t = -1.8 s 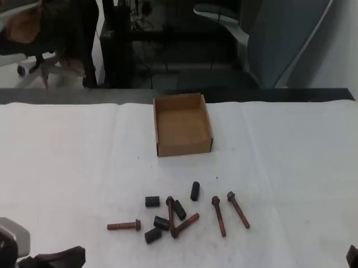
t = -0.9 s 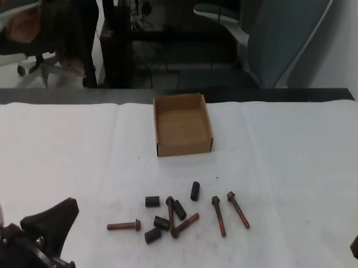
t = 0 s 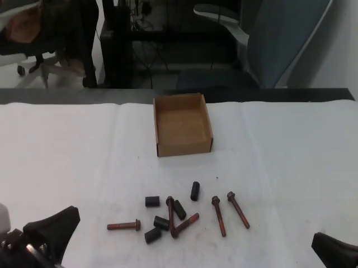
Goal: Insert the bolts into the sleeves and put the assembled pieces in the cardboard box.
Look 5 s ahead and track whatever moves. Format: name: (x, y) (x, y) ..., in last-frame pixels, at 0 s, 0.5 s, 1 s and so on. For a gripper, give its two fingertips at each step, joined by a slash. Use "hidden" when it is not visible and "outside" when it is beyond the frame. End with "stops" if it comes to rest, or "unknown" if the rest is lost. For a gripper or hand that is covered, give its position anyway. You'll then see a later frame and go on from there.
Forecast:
rusty bolt: (238, 209) (238, 209) (238, 209) (238, 209) (237, 210) (241, 207) (243, 206) (243, 206) (245, 205) (237, 131) (216, 107)
black sleeve: (152, 202) (152, 202) (152, 202) (152, 202) (152, 202) (152, 202) (153, 185) (154, 164) (157, 128) (142, 122) (168, 171)
left gripper: (74, 208)/(79, 218) (76, 208)/(80, 218) (82, 189)/(101, 200) (120, 164)/(132, 180) (144, 185)/(143, 200) (153, 196)/(151, 208) (154, 180)/(154, 192) (155, 159)/(156, 170) (157, 122)/(160, 133) (139, 115)/(147, 126) (165, 163)/(175, 174)
right gripper: (313, 245)/(318, 234) (308, 244)/(313, 232) (294, 237)/(307, 226) (267, 189)/(273, 174) (236, 205)/(246, 191) (233, 209)/(244, 200) (234, 207)/(245, 199) (235, 205)/(246, 198) (237, 202)/(246, 195) (230, 126)/(239, 116) (212, 100)/(223, 92)

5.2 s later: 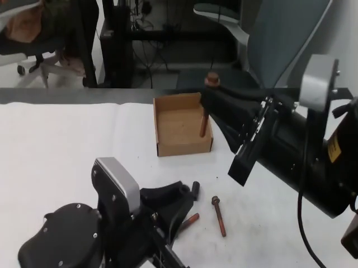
rusty bolt: (208, 104) (190, 129) (186, 137) (179, 156) (165, 147) (169, 101) (183, 103) (191, 114) stops
black sleeve: (183, 194) (183, 177) (182, 169) (177, 165) (166, 140) (170, 95) (183, 100) (184, 118) stops
black sleeve: (195, 191) (195, 191) (195, 191) (195, 191) (195, 191) (195, 191) (195, 191) (196, 191) (199, 191) (202, 188) (206, 179)
left gripper: (180, 185)/(191, 197) (179, 169)/(191, 181) (178, 160)/(191, 171) (173, 157)/(186, 168) (161, 132)/(172, 142) (167, 89)/(175, 97) (174, 83)/(180, 91) (146, 58)/(154, 69) (123, 123)/(138, 131) (122, 188)/(135, 196) (130, 205)/(136, 214)
right gripper: (203, 97)/(216, 89) (185, 120)/(198, 110) (180, 126)/(194, 116) (175, 144)/(193, 127) (201, 192)/(225, 175) (221, 235)/(240, 224) (185, 198)/(202, 187) (190, 184)/(208, 187) (194, 192)/(205, 194) (197, 190)/(207, 191) (201, 181)/(212, 183)

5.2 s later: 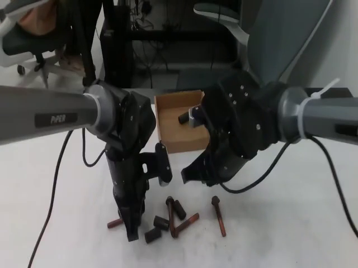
rusty bolt: (124, 220) (147, 134) (163, 142) (180, 150) (196, 158) (198, 143) (203, 163) (212, 176) (233, 131) (212, 119) (194, 120)
black sleeve: (208, 176) (234, 130) (224, 150) (214, 170) (204, 190) (209, 189) (209, 181) (210, 168) (229, 122) (209, 112) (195, 117)
left gripper: (133, 211)/(136, 221) (150, 121)/(156, 131) (164, 124)/(172, 136) (177, 127)/(188, 141) (191, 130)/(205, 147) (189, 112)/(205, 125) (189, 132)/(212, 153) (194, 146)/(225, 179) (135, 87)/(142, 98) (77, 121)/(85, 130) (56, 161)/(64, 170)
right gripper: (203, 178)/(213, 179) (229, 132)/(239, 122) (218, 154)/(229, 141) (208, 175)/(219, 161) (197, 197)/(209, 180) (201, 196)/(214, 179) (202, 188)/(215, 171) (204, 174)/(217, 156) (222, 126)/(234, 114) (204, 114)/(214, 107) (190, 113)/(201, 107)

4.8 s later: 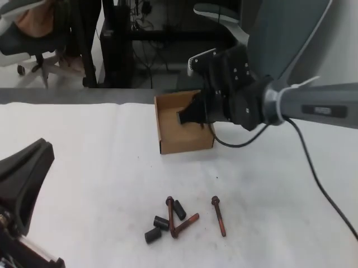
rusty bolt: (199, 113) (187, 132) (187, 134) (187, 134) (187, 134) (187, 134) (187, 134) (187, 134) hidden hidden hidden
black sleeve: (197, 106) (191, 135) (190, 136) (190, 136) (190, 136) (190, 136) (190, 136) (190, 136) hidden hidden hidden
rusty bolt: (219, 216) (219, 216) (219, 216) (219, 216) (219, 216) (220, 215) (217, 190) (204, 133) (180, 141) (180, 144) (177, 142)
black sleeve: (153, 235) (153, 235) (153, 235) (153, 235) (154, 236) (156, 225) (156, 183) (145, 170) (171, 185) (171, 175) (171, 177)
left gripper: (42, 141)/(51, 150) (76, 191)/(82, 200) (138, 241)/(152, 264) (149, 227)/(158, 252) (152, 230)/(157, 245) (154, 220)/(159, 230) (153, 182)/(160, 191) (141, 175)/(152, 184) (167, 189)/(177, 199) (166, 179)/(178, 189) (167, 180)/(179, 191)
right gripper: (194, 107)/(201, 102) (185, 121)/(200, 114) (195, 164)/(210, 164) (210, 188)/(225, 191) (211, 202)/(225, 200) (211, 209)/(223, 205) (211, 187)/(221, 181) (197, 124)/(209, 115) (173, 133)/(186, 123) (172, 136)/(187, 126) (170, 133)/(184, 123)

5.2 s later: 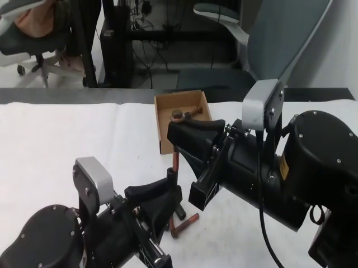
rusty bolt: (176, 141) (173, 151) (155, 137) (157, 85) (166, 96) (174, 122) (181, 130) hidden hidden (182, 131) (182, 131)
black sleeve: (172, 178) (171, 168) (155, 131) (157, 76) (166, 86) (175, 112) (181, 130) hidden hidden (182, 132) (182, 132)
black sleeve: (179, 209) (179, 209) (179, 209) (179, 209) (179, 209) (179, 209) (176, 209) (181, 198) (198, 180) (227, 162) (244, 155)
left gripper: (167, 181)/(179, 192) (164, 176)/(177, 186) (150, 138)/(161, 147) (154, 81)/(162, 89) (163, 86)/(170, 93) (171, 103)/(177, 111) (165, 86)/(179, 101) (149, 111)/(169, 119) (140, 151)/(167, 153) (147, 196)/(178, 196) (157, 217)/(182, 213)
right gripper: (169, 132)/(183, 122) (162, 147)/(180, 135) (167, 177)/(189, 162) (186, 186)/(199, 169) (184, 198)/(196, 185) (176, 212)/(191, 205) (173, 212)/(182, 205) (177, 200)/(186, 194) (194, 182)/(202, 175) (223, 165)/(230, 154) (240, 160)/(247, 147)

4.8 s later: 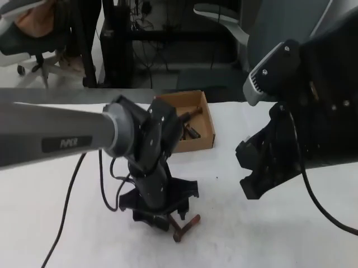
rusty bolt: (169, 216) (175, 210) (180, 191) (187, 134) (210, 166) (210, 164) (208, 163) (206, 163) (204, 163) (213, 186) (218, 173)
black sleeve: (243, 155) (245, 156) (245, 170) (237, 209) (221, 199) (214, 195) (211, 194) (210, 197) (210, 200) (213, 185) (216, 166)
left gripper: (151, 223)/(183, 217) (165, 209)/(182, 206) (174, 181)/(182, 181) (175, 114)/(188, 120) (197, 140)/(213, 150) (198, 137)/(214, 149) (197, 136)/(213, 148) (194, 137)/(210, 148) (191, 138)/(207, 147) (199, 158)/(216, 174) (195, 155)/(227, 187)
right gripper: (239, 160)/(246, 147) (242, 161)/(248, 148) (241, 176)/(248, 162) (232, 219)/(241, 202) (215, 210)/(226, 193) (208, 205)/(221, 188) (205, 205)/(218, 187) (205, 208)/(217, 190) (204, 210)/(216, 193) (207, 196)/(219, 178) (210, 172)/(222, 157)

